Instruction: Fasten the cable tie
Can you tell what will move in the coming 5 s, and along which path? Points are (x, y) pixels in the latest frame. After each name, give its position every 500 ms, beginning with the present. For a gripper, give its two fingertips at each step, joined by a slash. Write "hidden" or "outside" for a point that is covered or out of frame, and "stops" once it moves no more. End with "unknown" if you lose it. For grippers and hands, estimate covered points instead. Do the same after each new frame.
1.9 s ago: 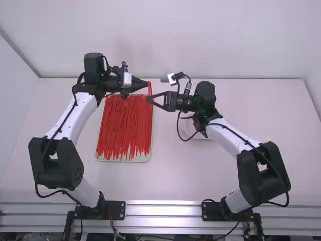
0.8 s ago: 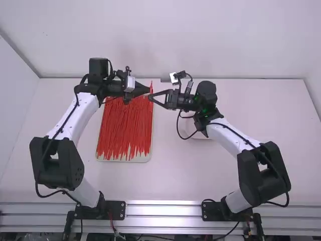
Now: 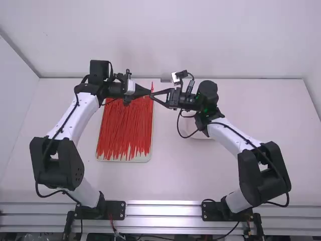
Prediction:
red cable tie: (151, 97) (152, 98) (153, 100) (156, 106) (159, 108) (157, 107) (157, 109) (158, 110) (159, 110) stops
robot's left gripper: (153, 92)/(153, 92) (154, 92)/(154, 92) (155, 94)/(155, 94) (156, 99)/(156, 99) (160, 102)/(160, 102) (158, 101)/(158, 101) (158, 102)/(158, 102) (159, 108)/(159, 108) (162, 112)/(162, 112) (162, 114)/(162, 114) (162, 116)/(162, 116)
robot's right gripper: (151, 95)/(151, 95) (152, 93)/(152, 94) (155, 90)/(157, 91) (155, 92)/(156, 93) (156, 92)/(156, 93) (156, 93)/(157, 93) (156, 94)/(156, 94) (158, 96)/(158, 96) (158, 96)/(158, 96) (159, 90)/(159, 90) (160, 89)/(160, 89)

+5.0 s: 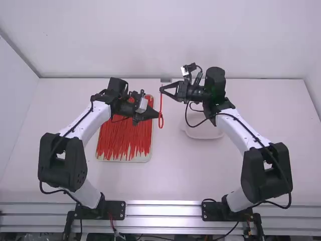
red cable tie: (161, 110) (162, 107) (163, 103) (163, 99) (161, 87) (160, 78) (161, 78) (163, 77) (169, 78) (175, 78) (190, 89)
robot's left gripper: (162, 116)/(162, 116) (162, 118)/(162, 118) (162, 118)/(162, 118) (163, 118)/(163, 118) (160, 102)/(160, 102) (159, 94)/(159, 94) (160, 93)/(160, 93) (162, 93)/(162, 93) (162, 91)/(162, 93) (159, 79)/(160, 98) (150, 91)/(154, 99)
robot's right gripper: (160, 89)/(160, 89) (162, 85)/(162, 85) (165, 78)/(165, 78) (168, 74)/(168, 75) (165, 76)/(167, 79) (160, 82)/(161, 83) (157, 84)/(158, 85) (158, 85)/(158, 85) (161, 84)/(161, 84) (173, 88)/(173, 88) (187, 98)/(187, 98)

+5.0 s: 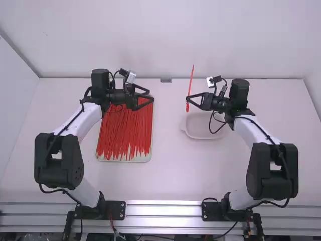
red cable tie: (190, 89) (202, 100) (207, 114) (204, 118) (201, 120) (200, 123) (202, 125) stops
robot's left gripper: (150, 91)/(154, 99) (149, 95)/(154, 102) (149, 104)/(154, 110) (149, 105)/(154, 110) (148, 106)/(153, 110) (132, 102)/(144, 105) (127, 102)/(140, 105) (117, 103)/(128, 106) (104, 113)/(109, 113) (104, 131)/(104, 131) (106, 141)/(106, 141)
robot's right gripper: (187, 98)/(187, 98) (197, 107)/(197, 107) (204, 119)/(204, 119) (198, 120)/(205, 121) (196, 122)/(212, 127) (199, 122)/(216, 124) (205, 124)/(222, 123) (221, 127)/(232, 126) (223, 143)/(227, 143) (228, 138)/(228, 138) (230, 137)/(230, 137)

